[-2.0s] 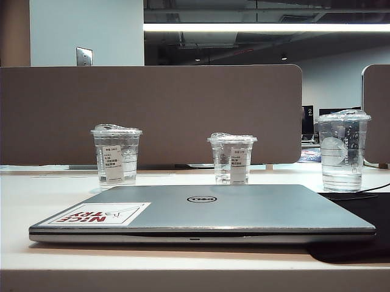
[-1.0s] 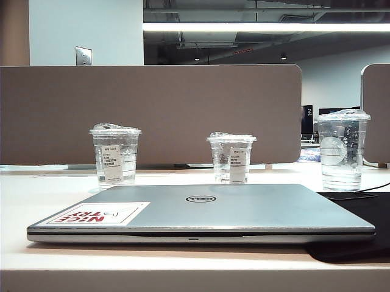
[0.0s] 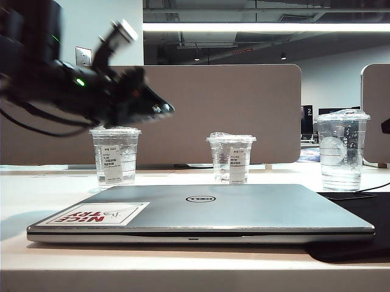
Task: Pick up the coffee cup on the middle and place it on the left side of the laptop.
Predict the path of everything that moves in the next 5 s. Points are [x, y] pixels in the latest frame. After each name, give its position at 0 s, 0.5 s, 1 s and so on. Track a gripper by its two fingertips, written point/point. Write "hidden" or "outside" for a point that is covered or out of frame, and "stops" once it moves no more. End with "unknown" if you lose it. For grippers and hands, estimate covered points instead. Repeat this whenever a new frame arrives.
robot's left gripper: [159, 113]/[173, 108] [176, 149]/[204, 140] [196, 155]/[225, 149] [205, 170]/[235, 165] [211, 172]/[241, 168] [218, 175]/[247, 172] [221, 174]/[248, 175] [226, 170]/[253, 170] [228, 172]/[255, 172] stops

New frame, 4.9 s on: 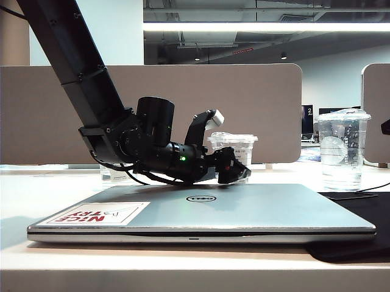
small clear lidded plastic cup with white label: [233, 159] [233, 158] [234, 145] [233, 107] [229, 101] [202, 91] [155, 76] [106, 88] [58, 111] [39, 117] [39, 143]
robot's left gripper: [229, 172]/[254, 172] [232, 171]/[250, 172] [232, 162]/[251, 163] [232, 117]/[251, 116] [228, 109]/[247, 108] [200, 106]/[220, 103] [147, 89]/[168, 87] [104, 96]/[128, 95] [45, 124]/[73, 126] [24, 125]/[51, 122] [38, 159]/[64, 154]

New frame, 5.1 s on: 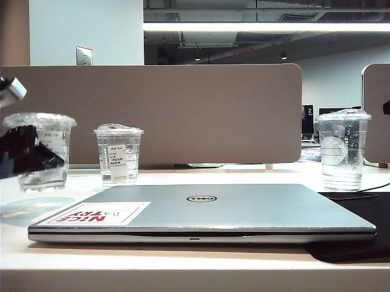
small clear lidded plastic cup with white label: [41, 151] [49, 169] [51, 170] [53, 171] stops
robot's left gripper: [39, 165]/[65, 160] [46, 183]/[70, 178] [47, 184]/[72, 180] [51, 185]/[75, 182] [49, 193]/[75, 190] [43, 199]/[76, 195] outside/[33, 209] [15, 178]/[18, 178] [10, 50]/[12, 48] outside outside
robot's right gripper: outside outside outside outside outside outside outside [386, 97]/[386, 97] outside outside outside

